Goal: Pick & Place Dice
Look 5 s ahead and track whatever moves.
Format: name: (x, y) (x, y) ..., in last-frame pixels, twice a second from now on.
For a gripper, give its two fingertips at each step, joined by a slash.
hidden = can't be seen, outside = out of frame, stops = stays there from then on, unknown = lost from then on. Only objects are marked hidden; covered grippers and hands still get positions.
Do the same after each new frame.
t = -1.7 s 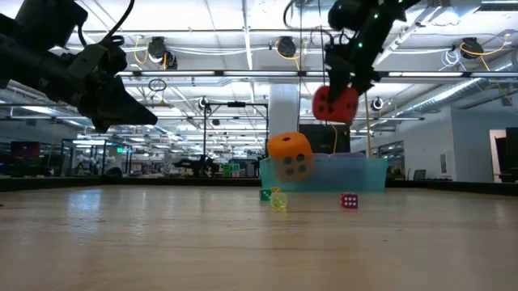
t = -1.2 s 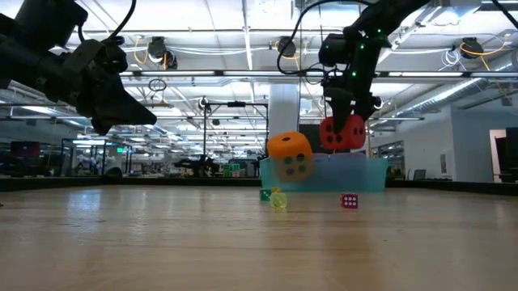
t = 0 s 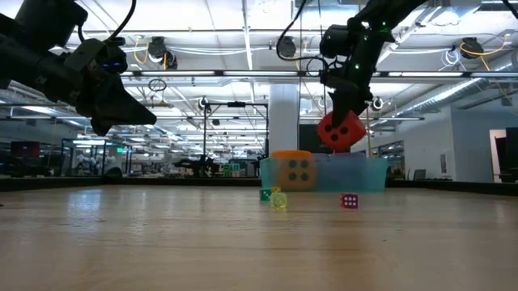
large red die: (341, 131) (336, 133) (332, 134) (332, 135) (330, 137) (328, 136) (330, 136) (335, 133) (340, 129) (343, 138) (338, 134)
large orange die: (293, 170) (293, 170) (293, 170) (293, 170) (293, 170) (293, 170) (296, 170) (305, 167) (309, 166) (302, 169) (301, 169)
large purple die: (348, 170) (344, 169) (341, 167) (348, 170) (348, 170) (348, 170) (350, 169) (354, 170) (355, 170) stops
robot's left gripper: (157, 120)/(157, 118) (157, 119)/(157, 117) (178, 93)/(179, 91) (272, 67)/(272, 67) (319, 85)/(319, 85) (330, 99)/(330, 99) (326, 120)/(326, 120) (319, 131)/(319, 131) (318, 134)/(318, 134) (332, 105)/(332, 105) (322, 115)/(323, 115)
robot's right gripper: (338, 127)/(348, 127) (336, 132)/(348, 130) (328, 144)/(336, 140) (330, 145)/(336, 141) (333, 151)/(333, 148) (330, 149)/(329, 149) (331, 147)/(330, 144) (335, 139)/(330, 138) (334, 123)/(332, 124) (339, 142)/(335, 141) (328, 125)/(321, 131)

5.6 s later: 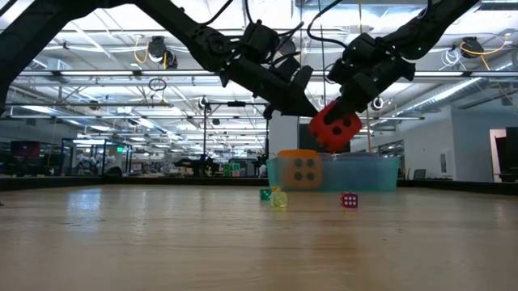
large red die: (335, 126) (347, 128) (346, 133) (344, 132) (339, 132) (339, 134) (345, 141) (346, 146) stops
robot's left gripper: (321, 116)/(321, 116) (326, 126)/(326, 126) (333, 103)/(333, 103) (334, 100)/(334, 99) (334, 103)/(334, 103) (333, 114)/(333, 114) (327, 111)/(327, 111) (303, 55)/(303, 55) (231, 24)/(231, 24) (169, 43)/(169, 43) (160, 83)/(160, 83)
robot's right gripper: (323, 116)/(317, 123) (330, 120)/(322, 129) (331, 129)/(322, 132) (329, 129)/(321, 133) (320, 127)/(314, 130) (317, 111)/(307, 118) (317, 112)/(310, 117) (317, 95)/(314, 101) (341, 36)/(332, 55) (375, 35)/(361, 61) (374, 85)/(362, 102)

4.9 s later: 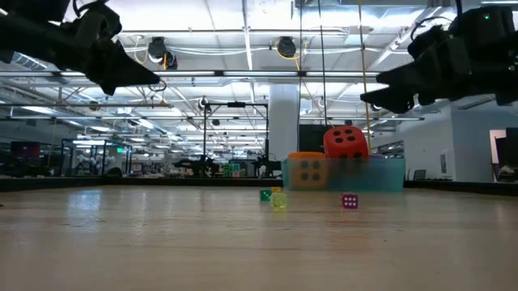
robot's left gripper: (160, 78)/(160, 78) (155, 103)/(155, 103) (154, 103)/(154, 103) (156, 106)/(155, 106) (165, 122)/(165, 121) (214, 131)/(214, 131) (265, 171)/(267, 169) (258, 183)/(260, 183) (275, 201)/(278, 202) (268, 215)/(267, 218) (255, 207)/(251, 208)
robot's right gripper: (375, 77)/(361, 95) (373, 71)/(358, 86) (374, 47)/(361, 67) (378, 67)/(376, 69) (377, 75)/(377, 75) (386, 81)/(386, 81) stops

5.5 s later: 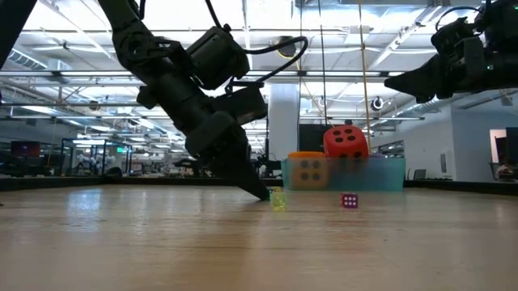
small green die: (268, 195) (283, 195) stops
robot's left gripper: (267, 199)/(266, 200) (283, 184)/(283, 184) (292, 69)/(292, 69) (259, 22)/(259, 21) (254, 20)/(254, 20) (254, 28)/(254, 28) (273, 51)/(273, 51) (299, 119)/(299, 118) (282, 147)/(280, 146) (286, 178)/(287, 178) (288, 198)/(289, 201)

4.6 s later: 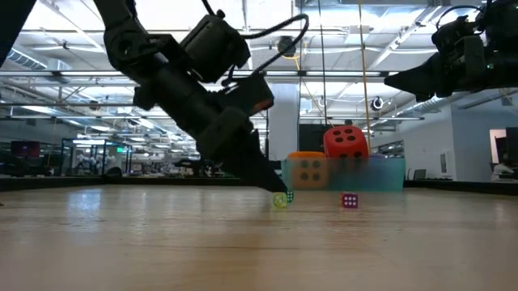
small green die: (287, 196) (287, 196) (293, 196) (298, 196) (304, 196) (308, 196) hidden hidden hidden hidden hidden
robot's left gripper: (285, 188)/(287, 189) (288, 199)/(289, 201) (289, 199)/(289, 200) (296, 192)/(296, 192) (305, 180)/(304, 180) (304, 186)/(303, 189) (317, 199)/(314, 202) (305, 213)/(302, 217) (304, 214)/(304, 215) (315, 191)/(315, 191) (305, 93)/(304, 92)

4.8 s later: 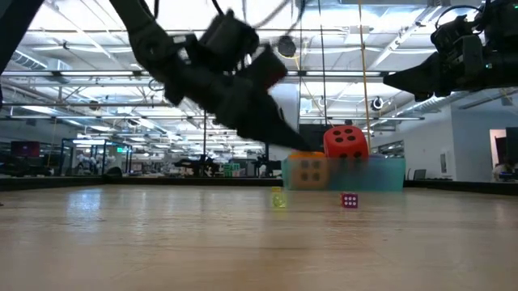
robot's left gripper: (314, 146)/(313, 146) (267, 21)/(266, 17) outside outside (153, 52)/(151, 48) (153, 64)/(152, 61) (203, 38)/(203, 35) (272, 71)/(273, 69) (303, 125)/(305, 123) (304, 135)/(307, 133) (300, 138)/(309, 129)

